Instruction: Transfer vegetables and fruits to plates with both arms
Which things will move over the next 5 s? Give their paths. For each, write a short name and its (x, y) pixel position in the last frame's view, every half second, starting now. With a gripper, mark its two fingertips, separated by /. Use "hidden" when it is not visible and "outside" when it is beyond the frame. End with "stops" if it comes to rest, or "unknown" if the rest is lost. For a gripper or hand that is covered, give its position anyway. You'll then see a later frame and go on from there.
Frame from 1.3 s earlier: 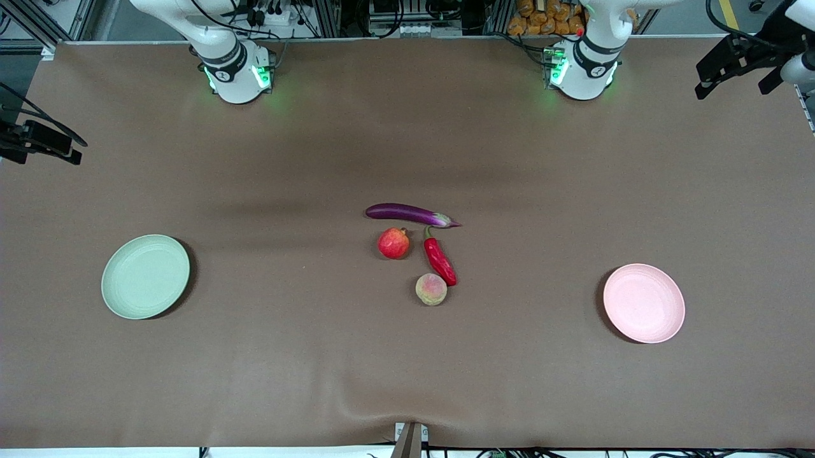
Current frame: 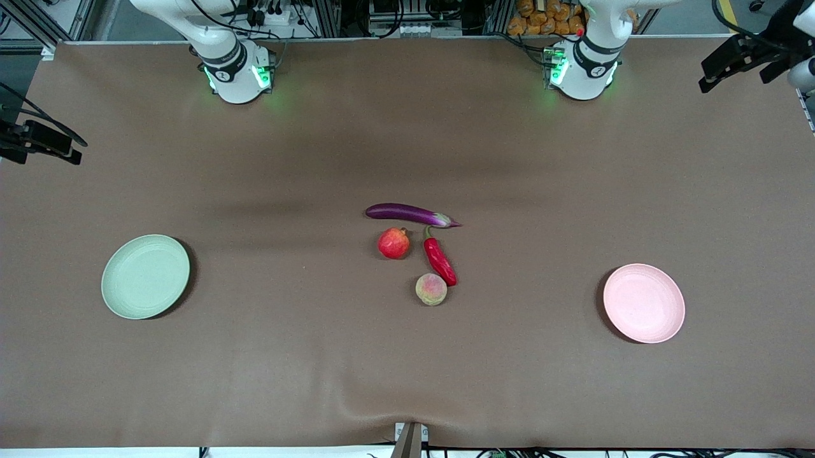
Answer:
purple eggplant: (411, 214) (411, 214) (411, 214) (411, 214) (411, 214) (411, 214) (411, 214) (411, 214) (411, 217) (409, 218) (442, 218)
robot's left gripper: (702, 90)/(758, 81) (602, 159)/(639, 134) (493, 205)/(514, 171) (447, 214)/(454, 180) (430, 220)/(435, 187) (420, 220)/(423, 189) (416, 226)/(418, 196) (412, 228)/(414, 201) (411, 224)/(412, 212) (411, 226)/(412, 214) (432, 209)/(434, 198)
robot's right gripper: (29, 160)/(79, 160) (29, 160)/(79, 160) (30, 160)/(80, 160) (38, 161)/(88, 160) (50, 162)/(100, 162) (88, 168)/(136, 172) (169, 191)/(206, 207) (264, 208)/(289, 233) (296, 228)/(317, 255) (328, 233)/(348, 261) (350, 238)/(370, 265)

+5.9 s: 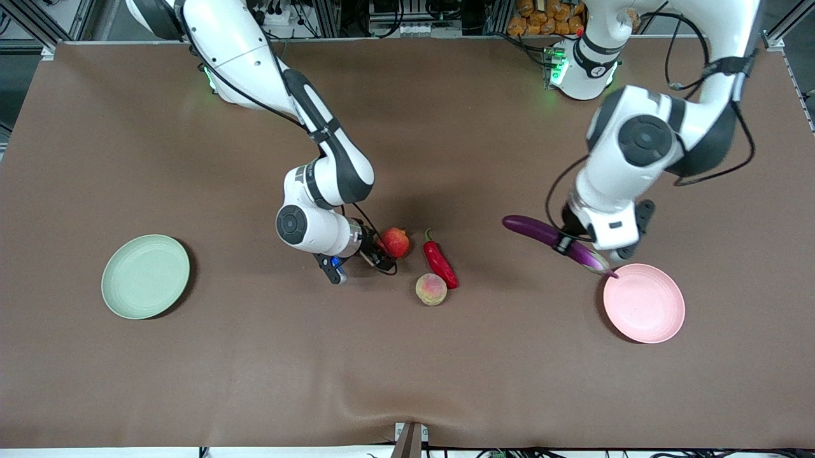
purple eggplant: (558, 242) (622, 269) (638, 288) (655, 295) (676, 299) (667, 299) stops
red pomegranate: (393, 243) (394, 243) (356, 241) (274, 232) (182, 238) (131, 258) (120, 274) (125, 274) (123, 278) (116, 280) (113, 281)
robot's left gripper: (559, 249)/(565, 237) (621, 272)/(631, 264) (633, 291)/(645, 288) (654, 296)/(667, 294) (674, 299)/(686, 298) (665, 300)/(677, 299) (656, 298)/(670, 297) (646, 298)/(682, 295) (590, 289)/(622, 276) (506, 272)/(538, 258) (444, 260)/(475, 245)
robot's right gripper: (374, 234)/(393, 259) (388, 234)/(403, 255) (362, 240)/(377, 264) (258, 223)/(280, 246) (168, 234)/(195, 249) (114, 257)/(143, 263) (109, 276)/(137, 277) (111, 272)/(142, 272) (101, 265)/(131, 263) (108, 251)/(137, 254) (152, 242)/(180, 252)

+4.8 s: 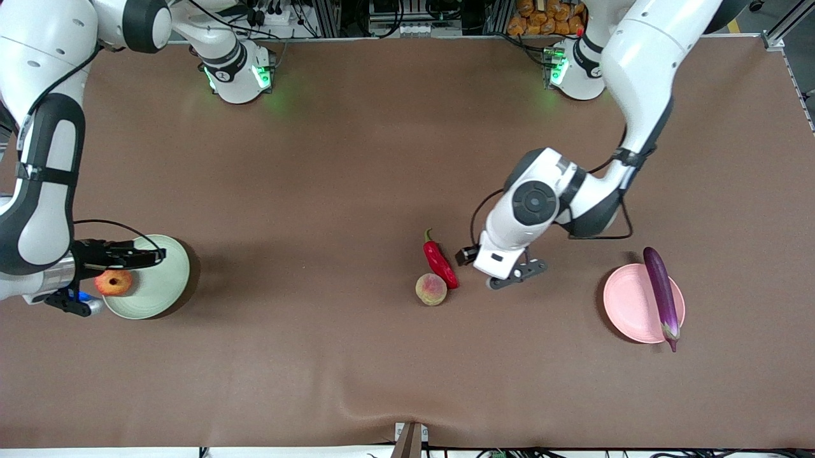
red chili pepper: (439, 260) (439, 261) (442, 263) (465, 270) (539, 274) (600, 287) (637, 295) stops
pink and yellow peach: (432, 289) (432, 289) (432, 289) (432, 289) (432, 289) (432, 289) (432, 289) (432, 289) (432, 289) (432, 289) (388, 287)
robot's left gripper: (467, 261)/(500, 249) (425, 260)/(454, 244) (425, 260)/(442, 250) (446, 268)/(456, 262) (521, 270)/(532, 262) (612, 286)/(623, 281) (621, 293)/(641, 288) (634, 299)/(672, 290) (677, 263)/(725, 251) (693, 209)/(745, 197) (697, 168)/(753, 163)
robot's right gripper: (133, 245)/(163, 252) (162, 241)/(190, 253) (184, 238)/(211, 254) (219, 245)/(243, 266) (283, 260)/(303, 290) (358, 279)/(372, 310) (411, 276)/(431, 299) (410, 277)/(435, 296) (415, 283)/(440, 299) (420, 287)/(441, 300) (392, 283)/(414, 302)

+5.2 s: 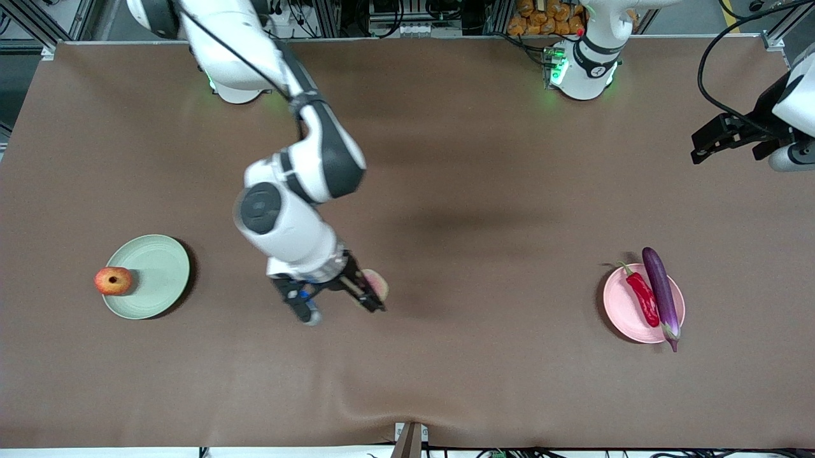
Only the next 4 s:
pink and yellow peach: (371, 286) (286, 280) (229, 279) (180, 279) (147, 279) stops
robot's left gripper: (695, 160)/(751, 156) (706, 143)/(763, 137) (702, 146)/(757, 140) (693, 158)/(747, 152) (689, 160)/(742, 154) (687, 159)/(739, 154) (688, 156)/(741, 151) (682, 152)/(736, 148) (683, 147)/(738, 143)
robot's right gripper: (354, 281)/(376, 304) (272, 273)/(295, 295) (170, 270)/(195, 284) (123, 276)/(150, 281) (127, 280)/(158, 283) (87, 259)/(124, 258) (55, 200)/(101, 195) (48, 152)/(97, 151) (49, 140)/(99, 139)

